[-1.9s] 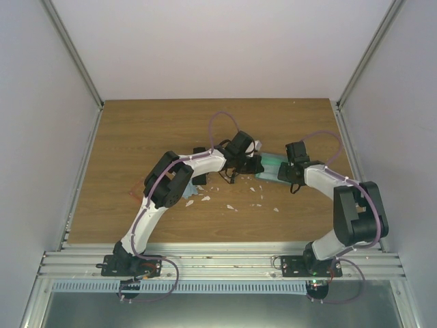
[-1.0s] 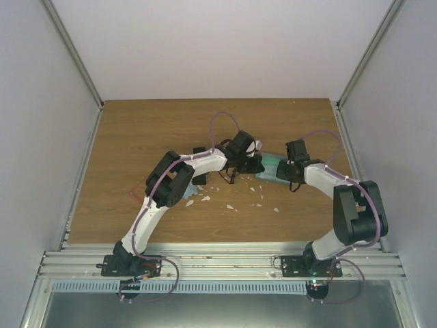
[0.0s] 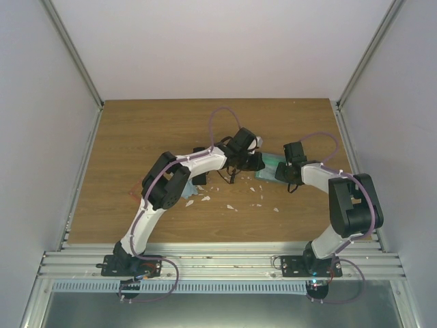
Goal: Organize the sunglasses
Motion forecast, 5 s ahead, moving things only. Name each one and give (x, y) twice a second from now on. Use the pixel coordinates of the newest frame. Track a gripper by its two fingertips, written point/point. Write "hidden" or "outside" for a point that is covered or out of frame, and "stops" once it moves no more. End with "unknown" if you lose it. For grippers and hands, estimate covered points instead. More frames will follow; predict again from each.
robot's left gripper: (262, 166)/(264, 166) (266, 166)/(269, 166) (263, 172)/(266, 172) (258, 169)/(262, 170) (252, 163)/(261, 164) (210, 175)/(222, 173) (217, 177)/(225, 174) (222, 174)/(223, 173) stops
robot's right gripper: (283, 175)/(286, 175) (283, 175)/(286, 175) (283, 175)/(286, 175) (288, 176)/(291, 177) (289, 167)/(297, 169) (259, 173)/(269, 174) (250, 175)/(260, 175) (246, 173)/(256, 175) (234, 169)/(245, 172) (235, 166)/(243, 168) (237, 168)/(239, 168)

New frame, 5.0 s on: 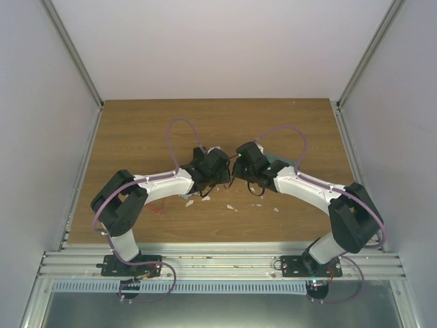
grey-blue glasses case with green lining: (278, 169) (278, 169) (276, 169) (276, 169) (276, 169) (276, 169) (277, 171) (279, 174) (282, 176) stops
dark sunglasses: (234, 169) (236, 163) (243, 157) (253, 164) (265, 172) (275, 178) (281, 181) (284, 183) (287, 185) stops
robot's left gripper: (225, 173)/(225, 172) (225, 162)/(235, 161) (224, 154)/(232, 155) (233, 164)/(236, 165) (232, 164)/(241, 165) (245, 159)/(250, 159) (258, 156)/(263, 155) (260, 172)/(263, 171) (264, 184)/(267, 183) stops
robot's right gripper: (237, 168)/(240, 169) (241, 160)/(241, 160) (248, 153)/(249, 153) (239, 162)/(240, 162) (264, 167)/(265, 167) (283, 175)/(284, 175) (284, 178)/(284, 178) (290, 183)/(290, 184) (291, 184)/(292, 184) stops

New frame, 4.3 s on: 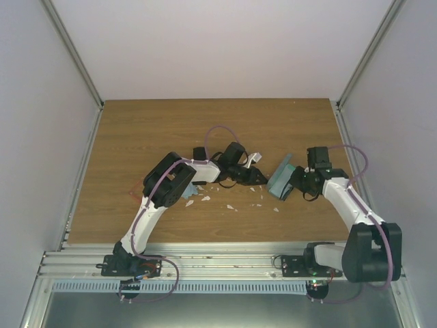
robot's left gripper: (263, 183)/(267, 183) (263, 183)/(267, 183) (263, 183)/(266, 183) (263, 183)/(266, 183) (263, 183)/(266, 183) (262, 183)/(266, 183) (260, 182)/(264, 182) (260, 182)/(264, 182) (259, 182)/(263, 182) (256, 180)/(261, 180) (263, 168)/(269, 167)
robot's right gripper: (295, 182)/(295, 182) (294, 181)/(294, 181) (294, 181)/(294, 182) (294, 182)/(295, 183) (289, 176)/(295, 181) (290, 178)/(295, 182) (279, 191)/(280, 192) (271, 196)/(271, 197) (277, 194)/(277, 194) (287, 188)/(290, 189) (298, 190)/(301, 192)

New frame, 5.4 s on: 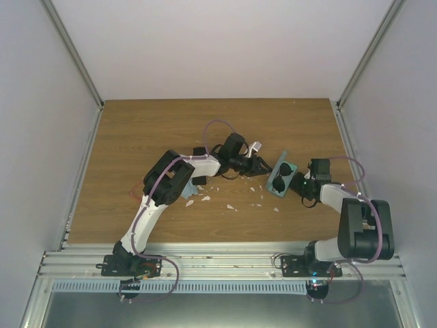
grey-blue glasses case with green lining: (281, 176) (276, 173) (274, 173) (272, 173) (271, 173) (270, 174) (269, 174) (270, 173) (269, 169) (266, 163) (264, 157)
robot's left gripper: (267, 173)/(272, 171) (266, 175)/(272, 173) (265, 173)/(271, 172) (263, 175)/(271, 174) (245, 160)/(258, 161) (200, 157)/(221, 158) (192, 172)/(212, 173) (193, 175)/(213, 175) (194, 175)/(214, 176) (192, 181)/(212, 181) (186, 178)/(209, 177)
robot's right gripper: (291, 184)/(293, 186) (286, 180)/(288, 181) (283, 179)/(285, 180) (280, 181)/(282, 182) (278, 171)/(292, 177) (259, 178)/(283, 183) (263, 189)/(283, 193) (264, 187)/(281, 190) (262, 185)/(280, 187) (259, 172)/(276, 173) (257, 162)/(280, 163)

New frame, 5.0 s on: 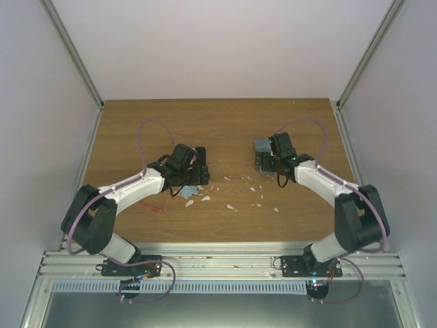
black folding glasses case: (199, 166) (202, 166) (210, 174) (217, 183) (218, 184) (218, 184) (218, 184) (217, 185) (217, 186) stops
robot's left gripper: (186, 177)/(209, 176) (194, 165)/(211, 164) (203, 173)/(215, 171) (211, 188)/(225, 185) (187, 184)/(200, 179) (185, 186)/(198, 181) (188, 188)/(201, 183) (191, 189)/(204, 184) (199, 185)/(208, 181) stops
robot's right gripper: (257, 160)/(281, 162) (253, 171)/(274, 173) (245, 178)/(262, 179) (228, 192)/(245, 191) (207, 195)/(228, 191) (216, 199)/(236, 195) (218, 198)/(233, 192) (219, 196)/(231, 191) (221, 197)/(231, 194) (220, 198)/(229, 196) (218, 198)/(227, 197)

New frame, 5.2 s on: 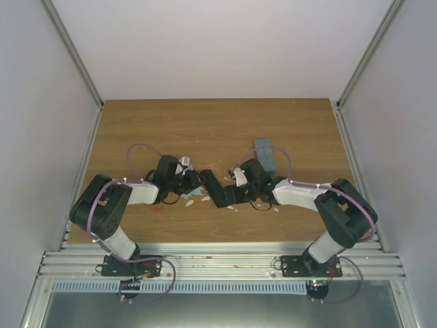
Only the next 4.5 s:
black folding glasses case: (215, 189) (217, 188) (219, 187) (221, 186) (226, 185) (226, 185) (226, 185) (228, 184) stops
robot's left gripper: (200, 183)/(207, 179) (205, 189)/(212, 185) (213, 196)/(220, 192) (214, 193)/(221, 190) (210, 191)/(219, 188) (199, 193)/(210, 189) (182, 183)/(194, 178) (177, 190)/(190, 185) (178, 191)/(189, 187) (173, 185)/(184, 181)
robot's right gripper: (218, 198)/(227, 197) (217, 199)/(227, 198) (217, 197)/(231, 196) (231, 190)/(246, 190) (241, 189)/(256, 190) (232, 183)/(247, 182) (208, 203)/(220, 200) (217, 198)/(231, 197) (215, 195)/(229, 193) (199, 193)/(212, 189)

